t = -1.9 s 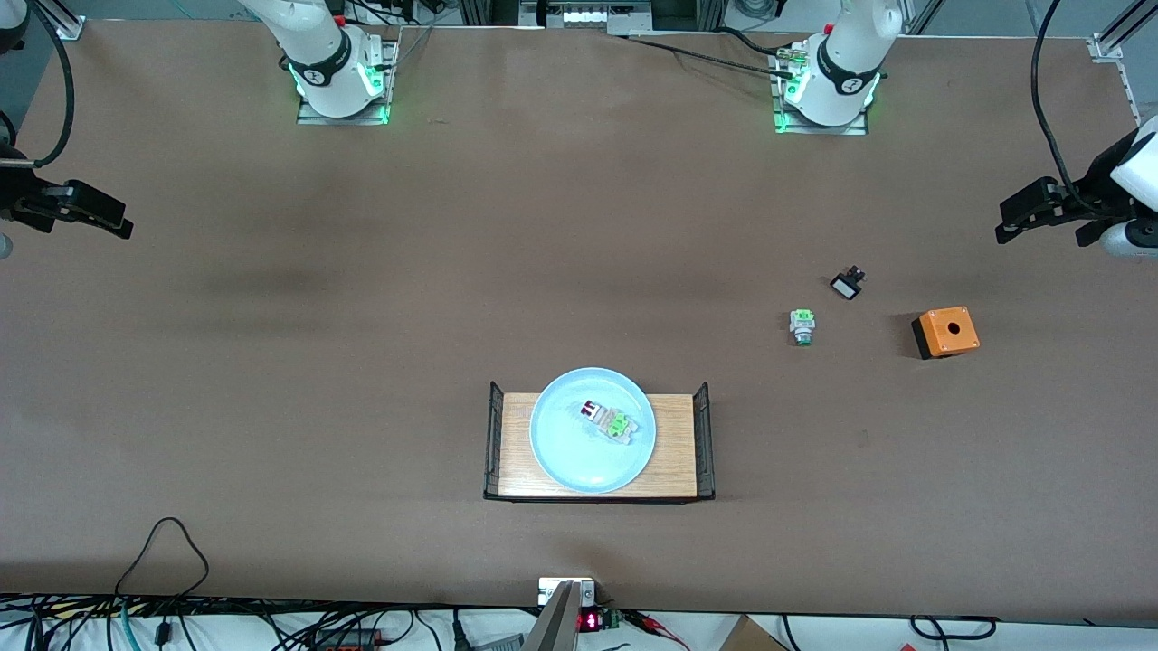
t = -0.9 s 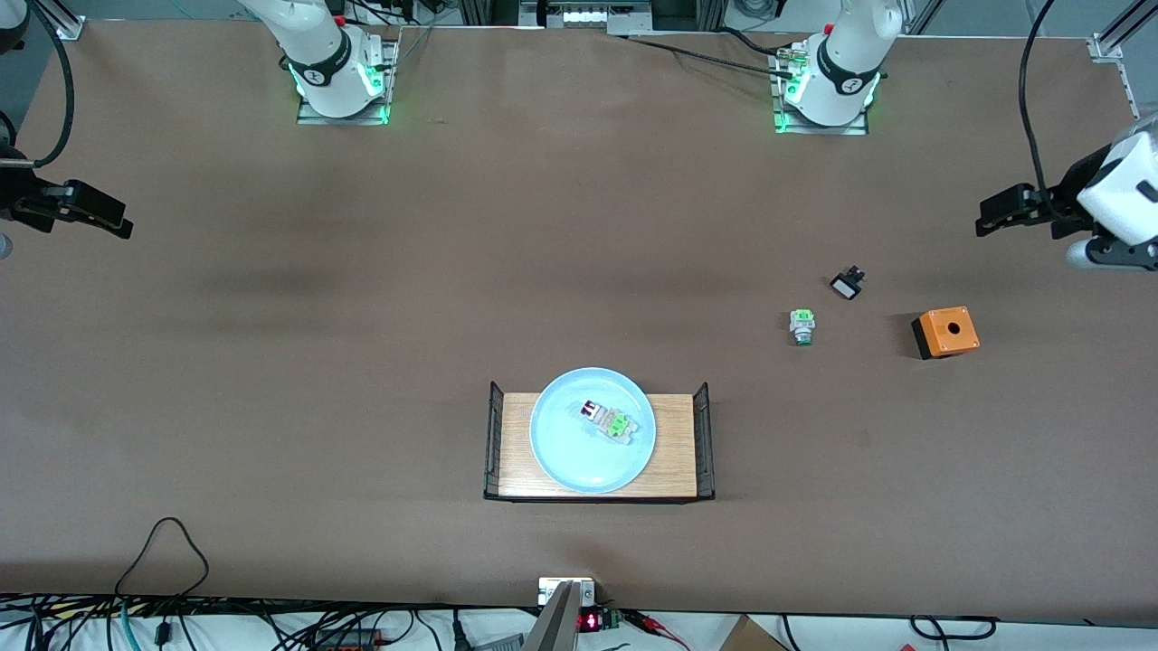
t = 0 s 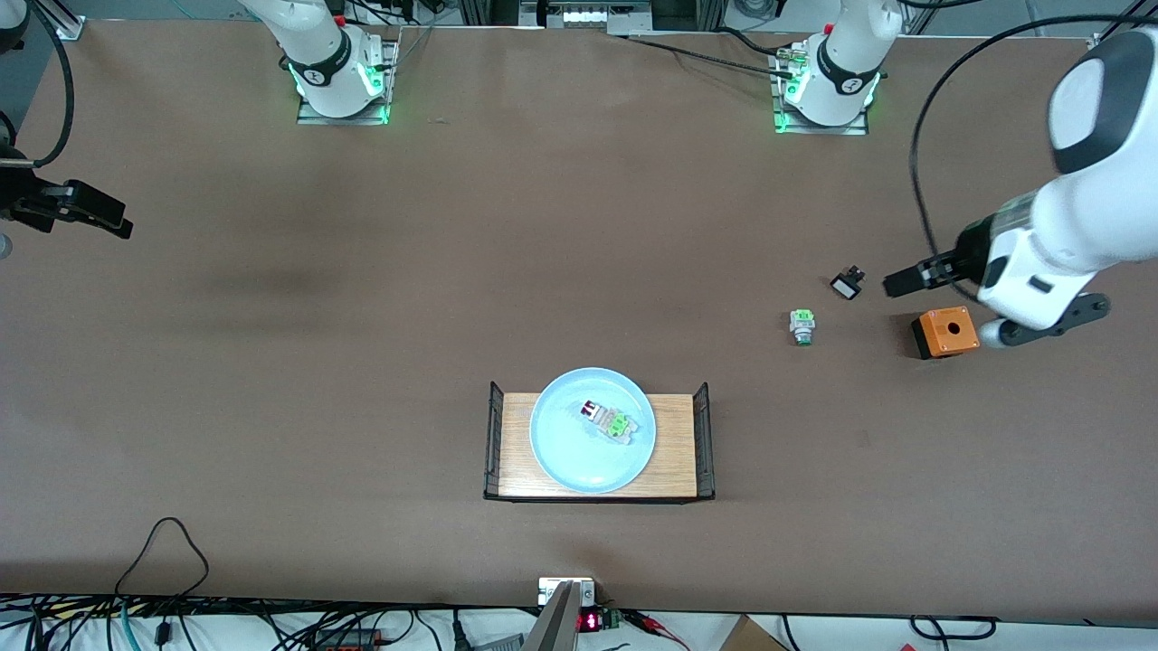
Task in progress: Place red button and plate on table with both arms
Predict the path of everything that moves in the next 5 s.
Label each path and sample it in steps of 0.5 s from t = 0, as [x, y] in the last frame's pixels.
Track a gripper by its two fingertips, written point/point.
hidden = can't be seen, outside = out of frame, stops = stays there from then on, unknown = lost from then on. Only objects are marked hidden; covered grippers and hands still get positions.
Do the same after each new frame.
red button with white and green body: [610, 421] [610, 421] [610, 421] [610, 421] [610, 421] [610, 421] [610, 421] [610, 421] [611, 423] [613, 425] [646, 420]
robot's left gripper: [887, 288]/[947, 269] [808, 338]/[858, 300] [753, 383]/[786, 331] [688, 405]/[718, 354] [623, 421]/[658, 378] [601, 436]/[638, 397] [596, 439]/[634, 402] [591, 437]/[628, 402] [598, 432]/[619, 412] [602, 435]/[620, 418] [618, 427]/[637, 407]

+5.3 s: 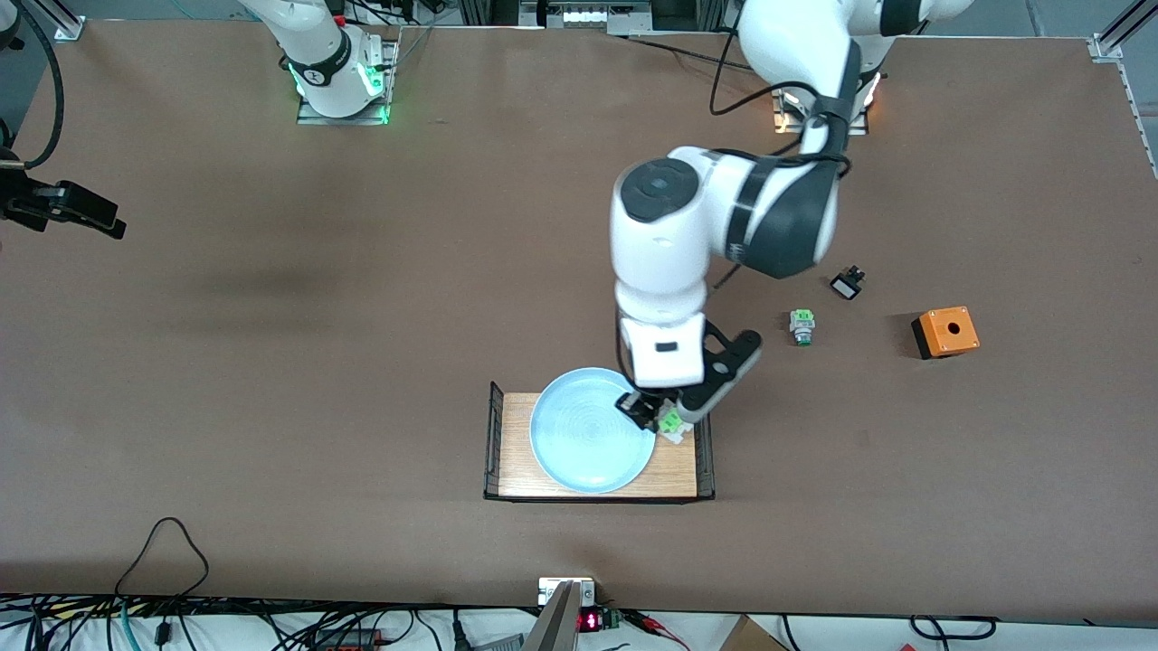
red button with white and green body: [664, 418] [749, 430] [829, 433] [875, 433] [891, 429] [887, 419] stops
robot's left gripper: [647, 427]/[667, 407] [731, 434]/[754, 416] [817, 435]/[841, 423] [863, 437]/[887, 431] [878, 431]/[900, 429] [873, 419]/[894, 420] [874, 417]/[896, 418] [871, 418]/[903, 421] [877, 433]/[923, 435] [885, 443]/[932, 440] [915, 438]/[965, 432]
robot's right gripper: [47, 225]/[119, 232] [48, 225]/[115, 233] [52, 226]/[122, 233] [88, 233]/[160, 234] [139, 259]/[209, 256] [171, 274]/[238, 269] [255, 258]/[315, 274] [370, 268]/[417, 298] [468, 297]/[502, 336] [508, 305]/[538, 346] [526, 329]/[549, 372]

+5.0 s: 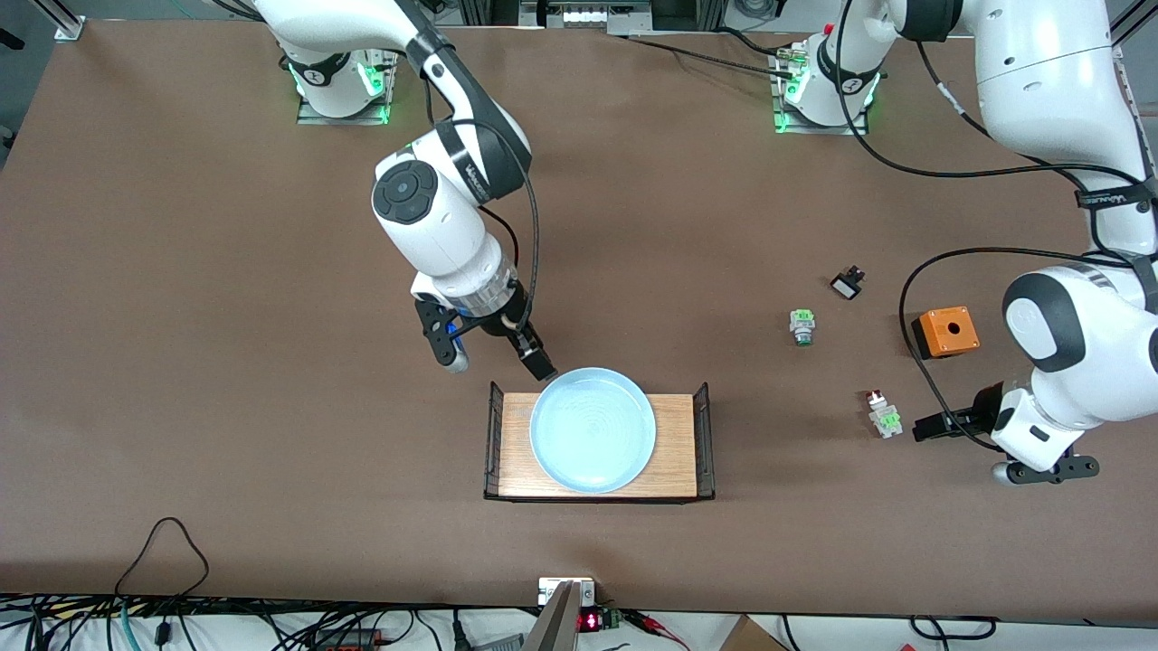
light blue plate: [592, 429] [592, 429] [592, 429] [592, 429] [590, 427] [588, 426] [588, 429] [602, 412] [562, 412] [503, 411] [428, 375]
robot's left gripper: [917, 436]/[968, 430] [926, 413]/[982, 405] [956, 353]/[1021, 348] [992, 293]/[1065, 290] [999, 253]/[1074, 252] [995, 215]/[1071, 215] [994, 210]/[1070, 209] [990, 208]/[1066, 207] [986, 216]/[1061, 216] [976, 246]/[1049, 246] [999, 247]/[1071, 243]
robot's right gripper: [527, 333]/[550, 375] [536, 355]/[555, 397] [539, 361]/[556, 399] [543, 370]/[555, 397] [549, 376]/[556, 390] [553, 381]/[555, 386] [561, 381]/[562, 382] [575, 354]/[576, 355] [531, 352]/[531, 353] [468, 351]/[469, 352] [348, 330]/[348, 330]

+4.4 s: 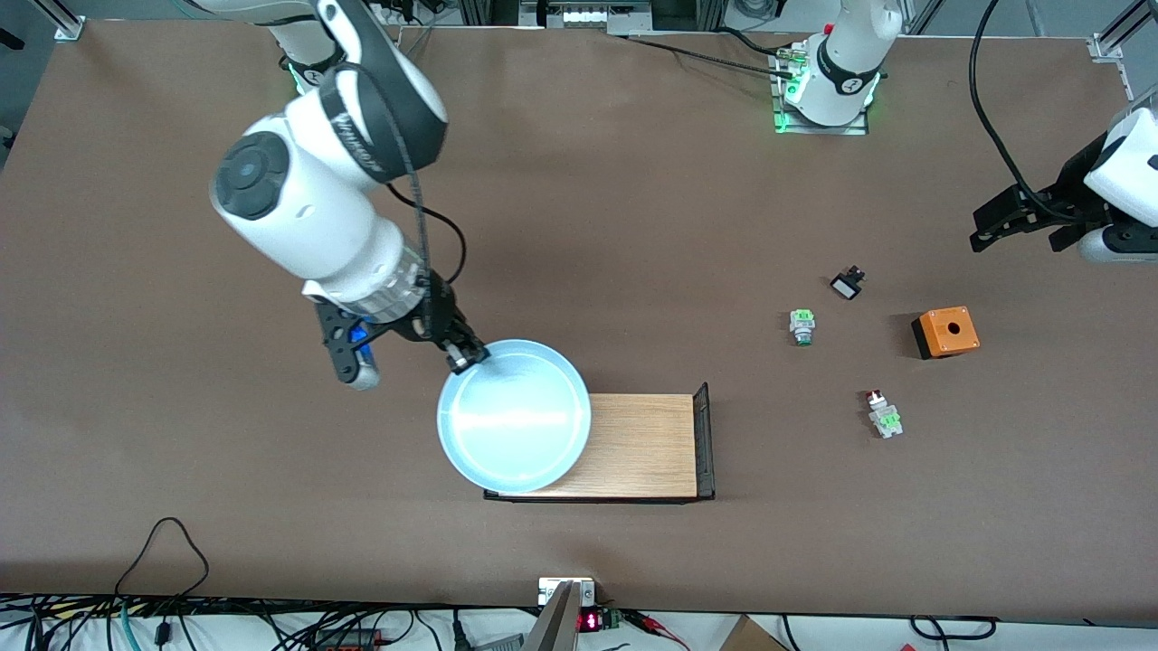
light blue plate: [514, 416] [439, 380] [363, 345] [309, 319] [298, 308] [309, 303] [316, 314] stops
robot's left gripper: [975, 246]/[1048, 245] [1000, 247]/[1072, 243] [986, 245]/[1059, 244] [992, 245]/[1065, 244] [991, 245]/[1064, 244] [990, 244]/[1063, 243] [996, 244]/[1070, 244] stops
robot's right gripper: [480, 354]/[480, 355] [359, 332]/[360, 332] [286, 314]/[287, 315] [255, 299]/[256, 300] [240, 297]/[241, 297] [258, 294]/[258, 294] [265, 304]/[272, 305] [245, 309]/[281, 315] [220, 314]/[267, 323] [162, 307]/[223, 316] [74, 273]/[141, 286]

